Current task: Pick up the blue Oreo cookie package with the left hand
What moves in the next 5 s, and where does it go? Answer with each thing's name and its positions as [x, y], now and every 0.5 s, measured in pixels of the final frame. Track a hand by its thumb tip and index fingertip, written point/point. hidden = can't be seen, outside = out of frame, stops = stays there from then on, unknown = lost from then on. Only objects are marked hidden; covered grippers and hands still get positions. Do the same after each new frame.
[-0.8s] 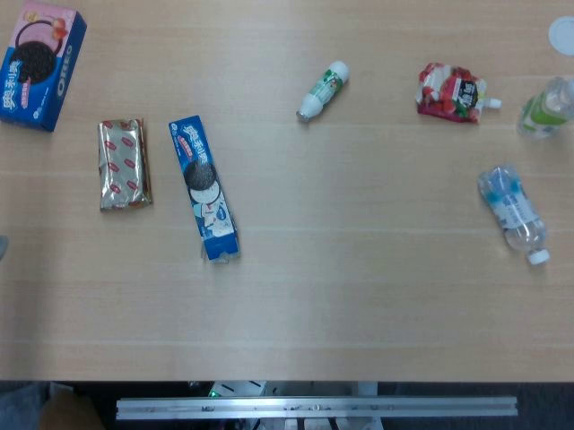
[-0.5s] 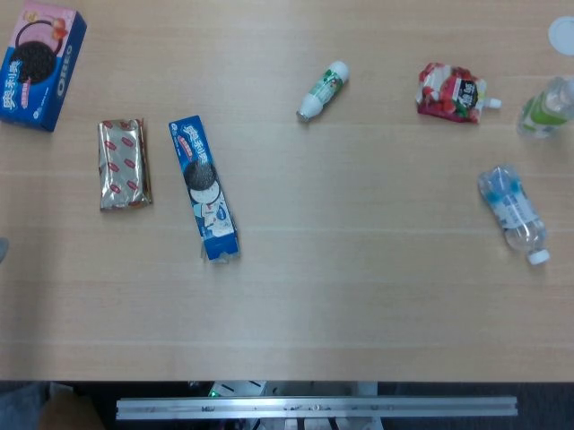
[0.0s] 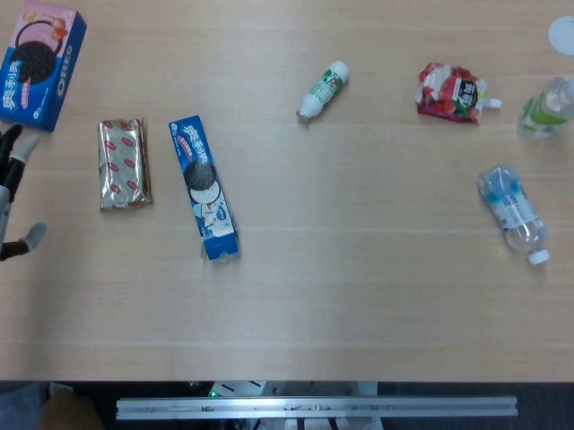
long blue Oreo box: [205, 188] [205, 188] [205, 188] [205, 188] [205, 188] [204, 189] [202, 190] [196, 149] [172, 116] [160, 117] [150, 127]
small dark blue cookie packet: hidden hidden hidden hidden hidden hidden hidden hidden [236, 181] [269, 205] [297, 223]
left five-fingered robot hand: [41, 228]/[35, 140] [125, 220]/[162, 147] [164, 212]/[222, 163] [173, 201]/[236, 160] [178, 194]/[229, 162] [182, 189]/[222, 164] [182, 185]/[214, 168] [178, 158]/[212, 137] [163, 141]/[195, 117] [152, 137]/[182, 111] [141, 142]/[170, 116]

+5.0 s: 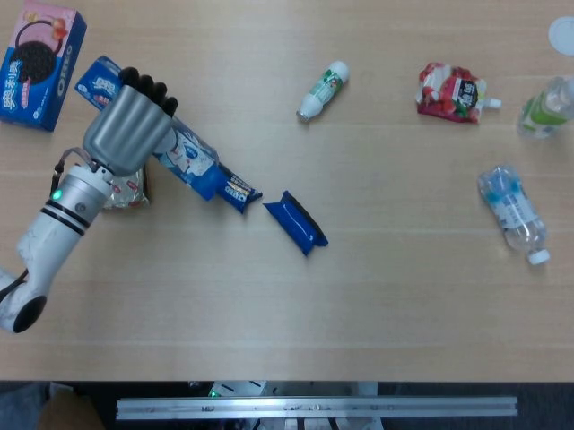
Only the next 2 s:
long blue Oreo box: [150, 127] [165, 197] [165, 214] [175, 213] [184, 212]
left five-fingered robot hand: [141, 142]/[170, 116] [149, 204]/[187, 180] [149, 222]/[187, 201] [109, 192]/[137, 139] [77, 168]/[97, 90]

